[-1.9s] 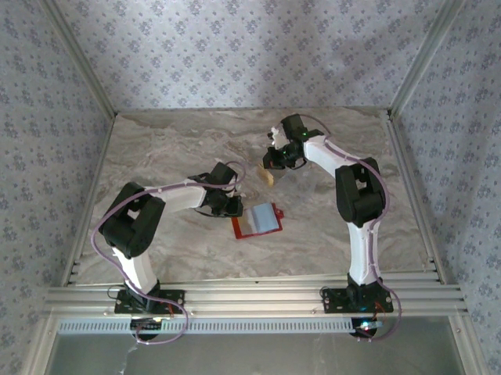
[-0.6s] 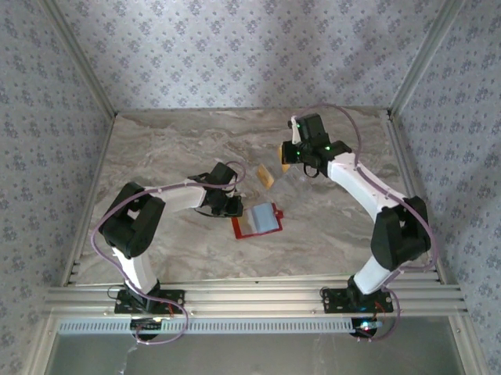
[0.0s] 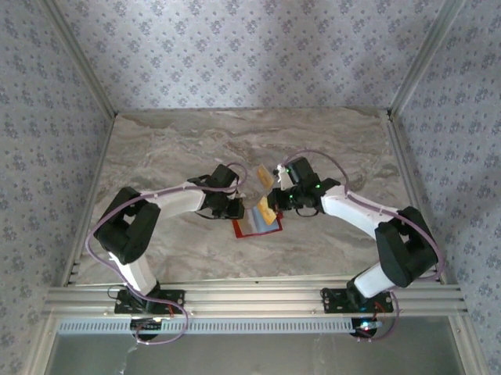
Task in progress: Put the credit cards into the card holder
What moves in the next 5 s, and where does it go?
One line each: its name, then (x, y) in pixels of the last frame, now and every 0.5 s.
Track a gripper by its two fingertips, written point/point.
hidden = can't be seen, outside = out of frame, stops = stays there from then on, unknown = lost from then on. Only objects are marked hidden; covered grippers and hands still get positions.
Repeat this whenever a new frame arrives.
yellow credit card: (267, 210) (261, 220) (256, 222) (253, 220) (250, 221) (249, 222) (249, 223) (248, 223) (248, 223) (245, 225) (243, 226)
robot's left gripper: (239, 216)/(241, 216) (233, 216)/(236, 216) (232, 217)/(234, 217) (232, 217)/(234, 217) (232, 217)/(234, 217) (232, 216)/(234, 217) (231, 211)/(231, 211) (230, 221)/(230, 221) stops
robot's right gripper: (268, 203)/(269, 203) (264, 212)/(264, 212) (259, 215)/(259, 215) (256, 213)/(257, 213) (253, 212)/(253, 212) (251, 214)/(252, 214) (256, 217)/(257, 217) (257, 217)/(258, 217) (255, 217)/(256, 217) (252, 219)/(252, 220) (249, 221)/(249, 221)

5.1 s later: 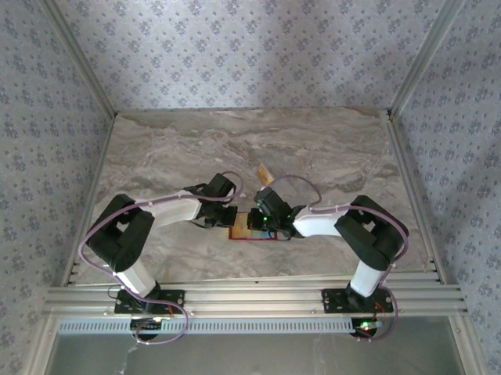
robot's right gripper: (248, 221)/(249, 221) (247, 221)/(248, 221) (244, 221)/(249, 222) (244, 218)/(251, 218) (254, 213)/(261, 212) (260, 215)/(268, 213) (262, 213)/(265, 213) (259, 213)/(260, 213) (257, 213)/(263, 211) (264, 213)/(270, 211) (263, 212)/(267, 211)

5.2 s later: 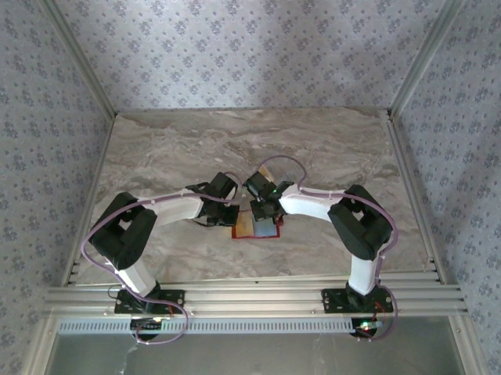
robot's left gripper: (234, 223)/(234, 223) (234, 223)/(234, 223) (234, 223)/(234, 223) (234, 223)/(234, 223) (231, 222)/(232, 222) (229, 221)/(230, 221) (226, 216)/(229, 215) (223, 220)/(229, 219) (212, 220)/(220, 218) (206, 213)/(222, 209) (205, 211)/(222, 207)
robot's right gripper: (263, 211)/(264, 211) (253, 215)/(254, 215) (240, 224)/(248, 222) (236, 225)/(251, 223) (233, 224)/(247, 223) (231, 221)/(245, 221) (228, 211)/(243, 212) (216, 184)/(231, 185) (241, 168)/(257, 168) (256, 166)/(268, 164) (261, 172)/(272, 169)

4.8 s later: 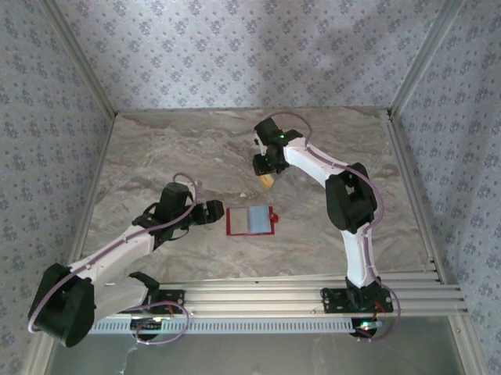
robot's left gripper: (205, 211)/(222, 208) (204, 210)/(222, 207) (204, 210)/(222, 207) (204, 210)/(221, 207) (204, 211)/(222, 208) (204, 211)/(222, 208) (204, 211)/(222, 208) (204, 213)/(222, 209) (204, 213)/(222, 209) (214, 206)/(226, 202) (249, 188)/(249, 188)
robot's right gripper: (260, 171)/(271, 168) (259, 174)/(269, 171) (256, 176)/(265, 174) (258, 174)/(265, 174) (259, 172)/(264, 173) (260, 171)/(263, 172) (260, 171)/(262, 171) (257, 173)/(263, 173) (257, 176)/(261, 176) (268, 172)/(269, 172) (275, 176)/(276, 176)

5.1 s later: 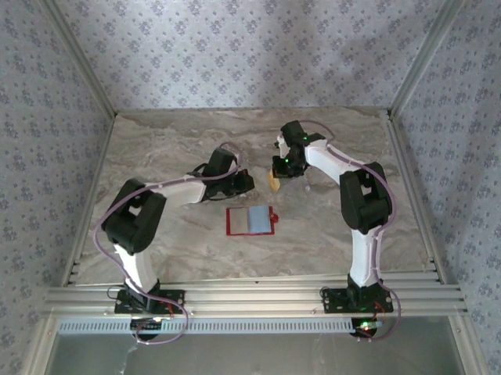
yellow credit card: (274, 180) (276, 180) (278, 179) (279, 179) (279, 178) (280, 176) (283, 174) (285, 172) (285, 173) (281, 178) (276, 184)
robot's left gripper: (254, 186)/(254, 186) (272, 177)/(272, 177) (275, 180)/(275, 180) (276, 179)/(276, 179) (276, 179)/(276, 179) (276, 178)/(276, 178) (276, 178)/(276, 178) (276, 179)/(277, 178) (279, 179)/(281, 178) (266, 174)/(271, 172) (227, 197)/(239, 196)
robot's right gripper: (276, 176)/(276, 176) (277, 175)/(278, 175) (277, 174)/(279, 174) (276, 175)/(279, 175) (276, 174)/(279, 174) (280, 172)/(280, 172) (284, 170)/(285, 170) (288, 167)/(288, 167) (292, 163)/(292, 163) (296, 160)/(297, 160) (280, 184)/(281, 184)

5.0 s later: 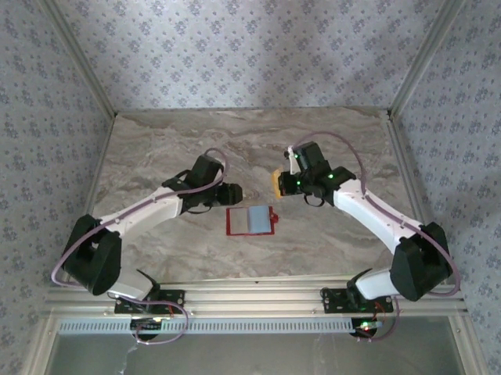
yellow credit card: (276, 184) (260, 202) (250, 214) (252, 216) (254, 220) (254, 220) (255, 220) (256, 220) (254, 220) (250, 219) (247, 217)
robot's left gripper: (227, 197)/(240, 195) (215, 211)/(230, 210) (217, 216)/(229, 216) (218, 216)/(225, 216) stops
robot's right gripper: (281, 183)/(281, 183) (260, 207)/(261, 207) (257, 212)/(257, 212) (258, 213)/(258, 213) (259, 216)/(259, 217) (261, 217)/(261, 218) (262, 217)/(262, 217) (262, 217)/(262, 218) (260, 218)/(260, 218) (255, 216)/(256, 216) (253, 215)/(253, 215)

